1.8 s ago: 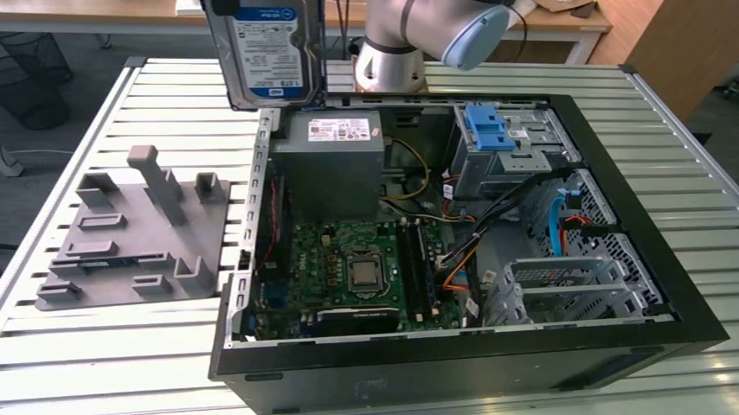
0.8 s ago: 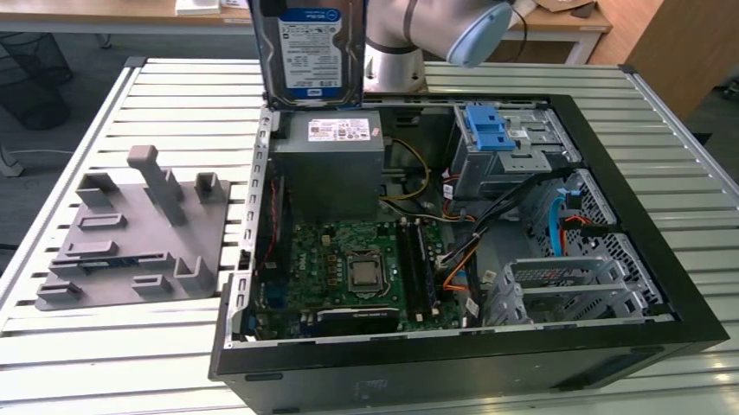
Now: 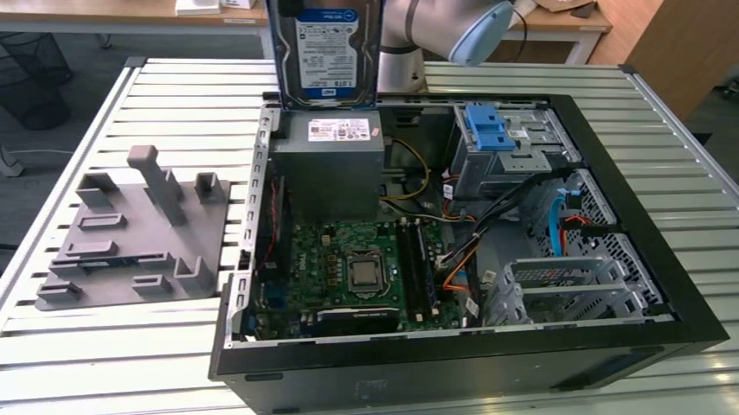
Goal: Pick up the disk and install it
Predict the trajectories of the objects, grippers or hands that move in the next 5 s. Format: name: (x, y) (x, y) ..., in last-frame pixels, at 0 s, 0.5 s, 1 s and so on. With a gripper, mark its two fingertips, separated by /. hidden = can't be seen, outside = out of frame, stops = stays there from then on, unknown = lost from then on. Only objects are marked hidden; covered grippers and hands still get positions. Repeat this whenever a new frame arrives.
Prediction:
hard disk in blue caddy: (326, 45) (331, 51) (336, 56) (341, 62) (364, 65) (365, 71) (366, 77) (367, 83) (380, 84) (392, 85) (400, 90)
black two-finger gripper: (291, 16)/(293, 7) (296, 23)/(298, 13) (301, 29)/(303, 19) (306, 36)/(307, 25) (329, 38)/(330, 28) (330, 45)/(331, 34) (331, 53)/(332, 41) (331, 60)/(333, 48) (346, 62)/(346, 50) (360, 63)/(360, 52) (366, 69)/(366, 58)

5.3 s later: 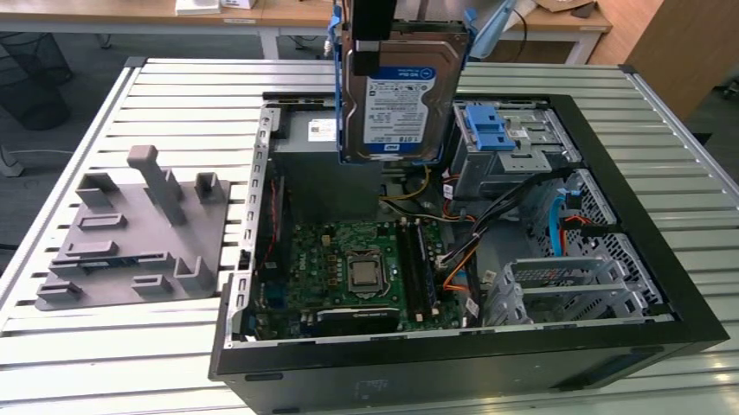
hard disk in blue caddy: (401, 93) (401, 93) (401, 94) (402, 97) (404, 100) (405, 103) (409, 105) (416, 107) (423, 110) (427, 115) (430, 120)
black two-finger gripper: (367, 74)/(367, 61) (367, 74)/(367, 61) (368, 75)/(368, 62) (368, 78)/(368, 65) (369, 80)/(369, 68) (370, 83)/(370, 70) (375, 86)/(375, 73) (382, 88)/(381, 76) (389, 91)/(388, 78) (392, 98)/(390, 85) (394, 104)/(393, 90)

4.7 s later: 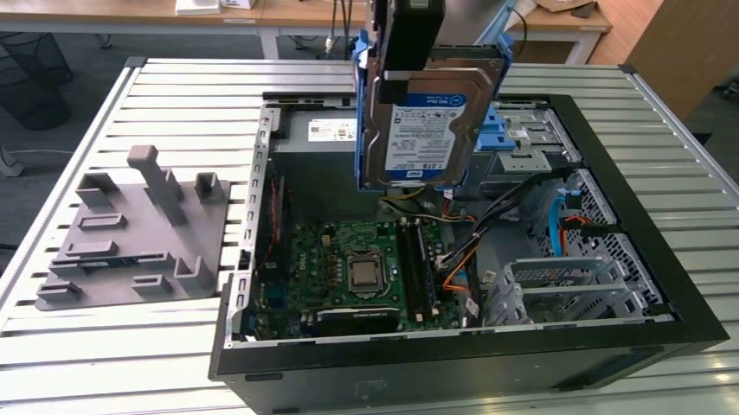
hard disk in blue caddy: (428, 118) (431, 121) (432, 124) (433, 127) (440, 139) (454, 146) (475, 149) (482, 159) (493, 169) (507, 172) (519, 178)
black two-finger gripper: (393, 101)/(391, 88) (395, 106)/(394, 92) (396, 110)/(395, 96) (397, 113)/(396, 99) (404, 126)/(402, 112) (419, 134)/(416, 119) (440, 137)/(436, 122) (447, 150)/(443, 134) (460, 161)/(455, 145) (477, 167)/(471, 150) (490, 173)/(483, 156)

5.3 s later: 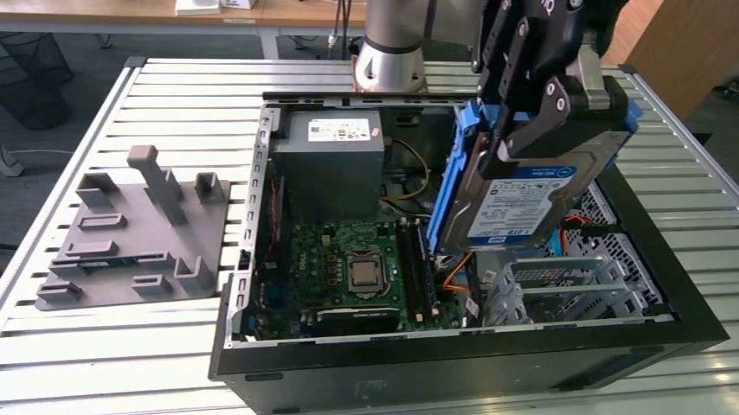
hard disk in blue caddy: (525, 181) (544, 188) (555, 191) (561, 193) (571, 196) (581, 199) (590, 202) (595, 204) (598, 204) (603, 205) (607, 207)
black two-finger gripper: (497, 176)/(490, 159) (517, 186)/(509, 168) (529, 191)/(521, 173) (536, 193)/(527, 174) (549, 196)/(539, 178) (561, 200)/(551, 181) (573, 203)/(563, 185) (579, 205)/(569, 186) (584, 206)/(573, 187) (589, 207)/(578, 189) (594, 209)/(582, 191)

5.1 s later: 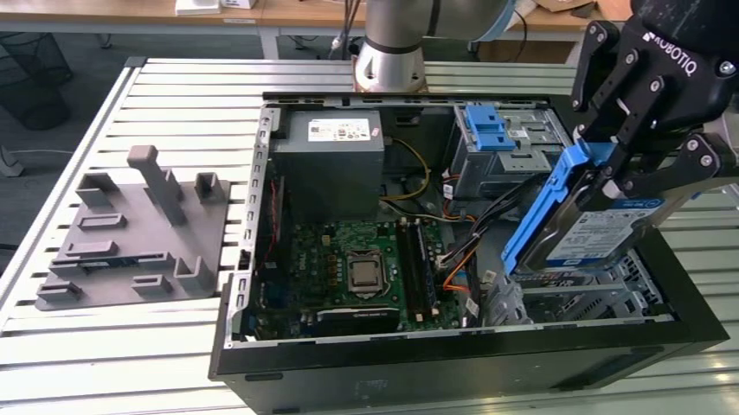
black two-finger gripper: (595, 210)/(583, 191) (600, 212)/(588, 194) (604, 214)/(593, 196) (607, 216)/(596, 197) (606, 217)/(595, 199) (605, 219)/(594, 201) stops

